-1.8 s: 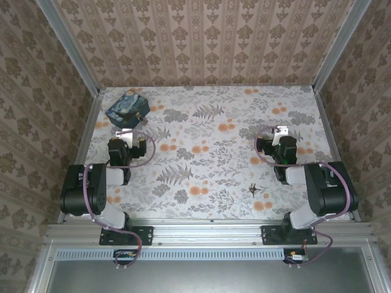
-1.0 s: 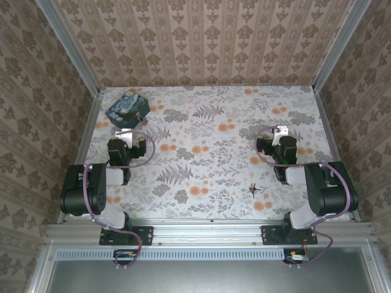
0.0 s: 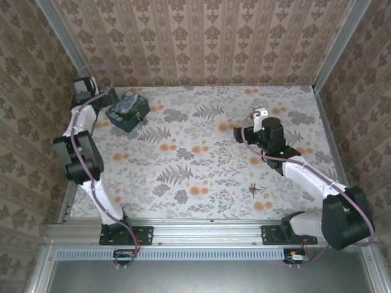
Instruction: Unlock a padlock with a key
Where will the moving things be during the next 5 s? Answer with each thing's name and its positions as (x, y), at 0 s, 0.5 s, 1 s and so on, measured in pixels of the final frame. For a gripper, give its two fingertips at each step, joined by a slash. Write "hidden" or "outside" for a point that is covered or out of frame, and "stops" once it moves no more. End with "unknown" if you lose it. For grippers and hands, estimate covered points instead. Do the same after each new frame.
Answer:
blue painted tin box: (128, 111) (143, 113) (165, 118) (208, 128) (208, 128) (206, 130) (202, 134) (198, 139) stops
small dark padlock: (142, 120) (157, 121) (179, 124) (222, 133) (222, 134) (222, 140) (213, 148) (203, 157) stops
robot's left gripper: (93, 101)/(112, 94) (110, 106)/(124, 98) (156, 115)/(167, 116) (186, 128)/(197, 134) (192, 152)/(204, 152) (195, 144)/(206, 141) (179, 139)/(191, 135) (136, 126)/(158, 123) (157, 149)/(178, 151) (156, 142)/(178, 145) (155, 141)/(176, 144)
robot's right gripper: (239, 124)/(261, 119) (215, 140)/(235, 130) (214, 141)/(234, 131) (230, 126)/(250, 126) (213, 100)/(229, 101) (207, 111)/(219, 110) (207, 138)/(220, 134) (249, 155)/(258, 158) (257, 181)/(265, 186) (249, 182)/(258, 189) (254, 184)/(257, 188)

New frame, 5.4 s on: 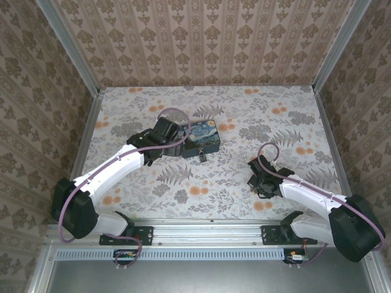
bunch of keys: (254, 189) (236, 172) (211, 165) (202, 155) (201, 154) (201, 152) (201, 151) (200, 149) (200, 148) (203, 145) (203, 144)
robot's left gripper: (156, 142)/(176, 144) (182, 148)/(198, 150) (193, 143)/(203, 140) (196, 150)/(202, 145) (199, 148)/(202, 145) (200, 148)/(202, 146) (200, 146)/(201, 145) (200, 145)/(200, 145) (195, 140)/(196, 140) (199, 136)/(199, 136) (199, 136)/(199, 136)
robot's right gripper: (257, 182)/(257, 183) (235, 162)/(236, 162) (210, 158)/(211, 158) (203, 153)/(204, 153) (202, 152)/(202, 152) (201, 149)/(201, 148) (201, 146)/(201, 145) (200, 145)/(202, 143) (207, 140)/(212, 139) (213, 141)/(216, 145) (210, 139)/(213, 143)

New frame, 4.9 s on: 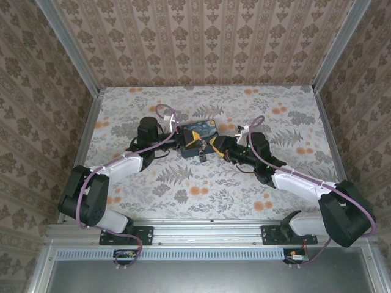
bunch of keys: (203, 144) (203, 144) (203, 144) (203, 144) (203, 144) (203, 143) (202, 143) (203, 144) (206, 148) (205, 155) (206, 155)
robot's left gripper: (199, 136)/(199, 136) (201, 136)/(201, 136) (201, 137)/(201, 137) (200, 136)/(200, 136) (200, 136)/(200, 136) (200, 135)/(200, 135) (199, 134)/(199, 134) (199, 135)/(200, 134) (201, 144)/(204, 144) (201, 151)/(204, 152) (204, 151)/(205, 151)
robot's right gripper: (210, 139)/(213, 144) (207, 137)/(211, 141) (203, 135)/(207, 137) (203, 137)/(207, 140) (202, 139)/(204, 140) (202, 141)/(203, 143) (202, 140)/(203, 141) (208, 141)/(208, 141) (211, 148)/(212, 148) (208, 152)/(208, 152) (208, 153)/(208, 153)

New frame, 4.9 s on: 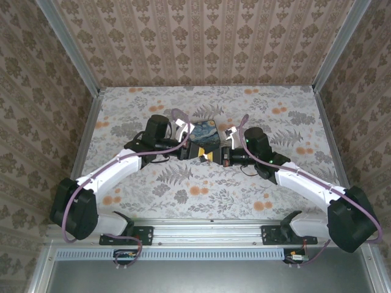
bunch of keys: (205, 156) (206, 153) (206, 149) (205, 147) (205, 147) (205, 146) (205, 147) (216, 150) (231, 154) (232, 156) (233, 160)
robot's left gripper: (204, 152)/(204, 152) (205, 148)/(205, 148) (203, 142)/(204, 142) (204, 140)/(204, 140) (204, 139)/(204, 139) (204, 139)/(204, 139) (203, 138)/(203, 138) (190, 139)/(197, 138) (189, 164)/(204, 163) (196, 163)/(209, 161) (203, 157)/(209, 156)
robot's right gripper: (207, 154)/(208, 154) (209, 147)/(211, 147) (210, 144)/(212, 144) (208, 143)/(210, 144) (206, 145)/(208, 145) (206, 144)/(207, 144) (207, 145)/(207, 145) (213, 148)/(213, 148) (232, 154)/(233, 154) (237, 157)/(238, 157) (235, 159)/(236, 159)

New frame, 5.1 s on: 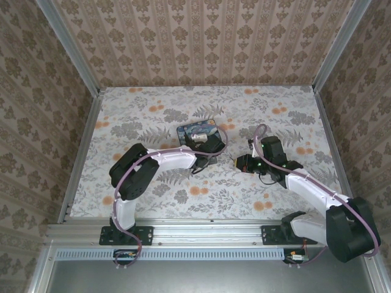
blue painted tin box: (199, 137) (198, 135) (195, 134) (194, 134) (194, 134) (194, 134) (194, 134) (194, 134) (194, 134) (202, 134) (205, 132)
bunch of keys: (233, 161) (233, 165) (232, 167) (232, 167) (239, 166) (238, 167) (237, 169) (235, 170) (231, 171) (225, 168) (222, 159)
robot's left gripper: (203, 157)/(208, 156) (205, 153)/(207, 153) (205, 161)/(211, 159) (203, 161)/(216, 158) (199, 160)/(210, 155) (200, 156)/(211, 150) (202, 154)/(211, 149) (203, 154)/(207, 151) (203, 154)/(208, 151) (211, 153)/(215, 149) (214, 150)/(218, 147)
robot's right gripper: (235, 160)/(236, 160) (233, 166)/(233, 166) (233, 166)/(233, 166) (233, 166)/(234, 166) (241, 165)/(241, 165) (240, 167)/(240, 167) (239, 168)/(239, 168) (238, 169)/(239, 169) (235, 170)/(236, 170) (226, 166)/(227, 166) (223, 158)/(224, 158)

